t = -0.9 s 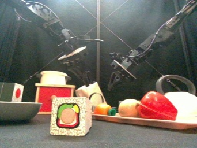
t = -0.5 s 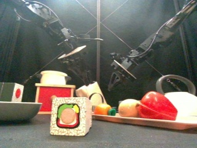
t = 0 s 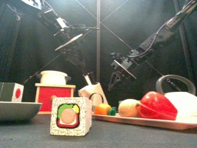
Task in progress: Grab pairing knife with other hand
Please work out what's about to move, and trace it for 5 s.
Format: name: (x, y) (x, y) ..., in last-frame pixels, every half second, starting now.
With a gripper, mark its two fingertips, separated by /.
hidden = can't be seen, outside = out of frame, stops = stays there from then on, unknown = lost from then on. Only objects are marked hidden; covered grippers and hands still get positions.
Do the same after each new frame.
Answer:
paring knife with black handle: (87, 77) (78, 60) (79, 51) (78, 47) (77, 51) (75, 54) (74, 53) stops
left gripper: (82, 70)/(84, 68) (70, 51)/(73, 49) (70, 43)/(72, 41) (67, 39)/(69, 37) (65, 43)/(67, 41) (63, 46)/(65, 44) (61, 45)/(63, 43) (60, 44)/(62, 42) stops
right gripper: (108, 90)/(110, 91) (108, 87)/(110, 87) (107, 84)/(109, 85) (107, 79)/(109, 80) (107, 72)/(109, 74) (104, 64)/(106, 65) (96, 59)/(98, 62) (90, 54)/(92, 61) (85, 60)/(91, 67) (83, 42)/(87, 52) (94, 49)/(100, 57)

